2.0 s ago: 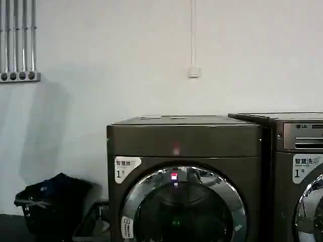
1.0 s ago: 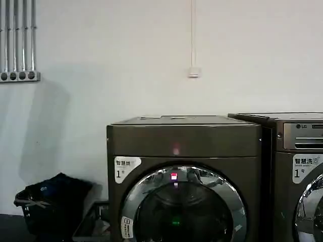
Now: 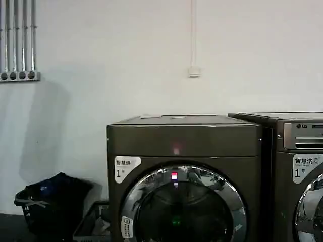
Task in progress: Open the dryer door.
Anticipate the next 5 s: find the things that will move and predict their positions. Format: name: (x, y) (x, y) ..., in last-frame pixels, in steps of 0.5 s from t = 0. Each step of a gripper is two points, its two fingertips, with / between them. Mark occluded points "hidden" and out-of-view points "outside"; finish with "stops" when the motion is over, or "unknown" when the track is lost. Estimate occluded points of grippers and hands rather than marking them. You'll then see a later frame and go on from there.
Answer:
black robot gripper: outside (252, 222)/(277, 208) (209, 232)/(227, 218) (177, 235)/(195, 222) (152, 238)/(168, 224) (137, 239)/(151, 226) (131, 238)/(142, 225) (128, 237)/(138, 223) (127, 237)/(137, 223) (125, 240)/(135, 226) outside

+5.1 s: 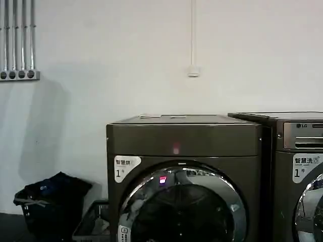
round chrome-rimmed dryer door: (182, 231) (181, 237) (182, 240) (184, 241) (188, 241) (189, 241) (190, 241) (191, 241) (192, 241) (195, 241) (207, 241)

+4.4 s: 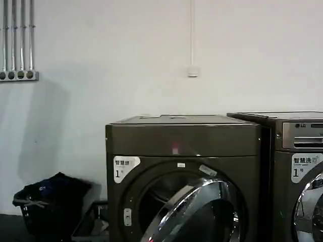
round chrome-rimmed dryer door: (192, 241) (205, 241) (218, 241) (243, 241) (267, 241) (285, 241) (289, 241) (292, 241) (296, 241) stops

